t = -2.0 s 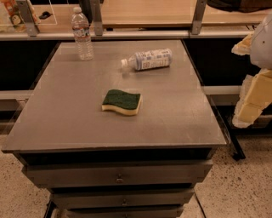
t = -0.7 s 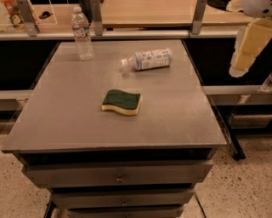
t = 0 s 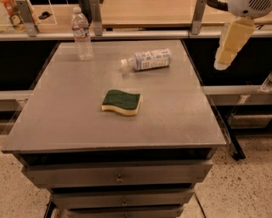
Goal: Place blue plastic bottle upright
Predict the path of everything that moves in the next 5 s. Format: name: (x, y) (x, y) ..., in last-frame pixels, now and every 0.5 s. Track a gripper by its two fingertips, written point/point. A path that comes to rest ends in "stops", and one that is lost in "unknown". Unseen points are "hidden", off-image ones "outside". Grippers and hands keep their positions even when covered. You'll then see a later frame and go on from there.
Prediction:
robot gripper with yellow fingers: (221, 67)/(221, 3) (206, 70)/(202, 7) (197, 64)/(192, 4) (191, 57)/(187, 1) (187, 60)/(179, 5) (180, 59)/(171, 10) (173, 59)/(162, 13) (172, 64)/(159, 22) (171, 69)/(157, 29) (169, 73)/(154, 34) (166, 77)/(150, 40)

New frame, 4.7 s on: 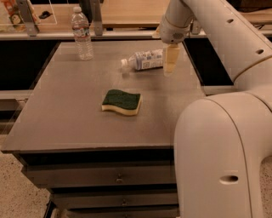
plastic bottle with blue and white label: (149, 60) (149, 60) (149, 60) (149, 60) (149, 60) (150, 63) (150, 63) (151, 60) (154, 55) (154, 50) (150, 43)
robot gripper with yellow fingers: (168, 75)/(153, 36) (165, 78)/(148, 42) (164, 79)/(147, 45) (163, 78)/(148, 47) (163, 78)/(149, 49) (162, 75)/(151, 53) (161, 71)/(153, 54) (162, 69)/(154, 51) (165, 64)/(156, 46) (163, 62)/(155, 43) (158, 58)/(153, 39)

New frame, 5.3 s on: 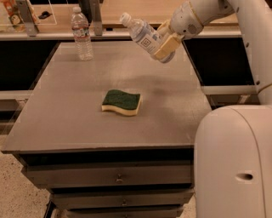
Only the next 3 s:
plastic bottle with blue and white label: (150, 39) (147, 41) (144, 47) (140, 51) (138, 55) stops
robot gripper with yellow fingers: (154, 57)/(151, 39) (149, 60)/(148, 43) (145, 67)/(144, 49) (140, 71)/(141, 54) (137, 75)/(138, 57) stops

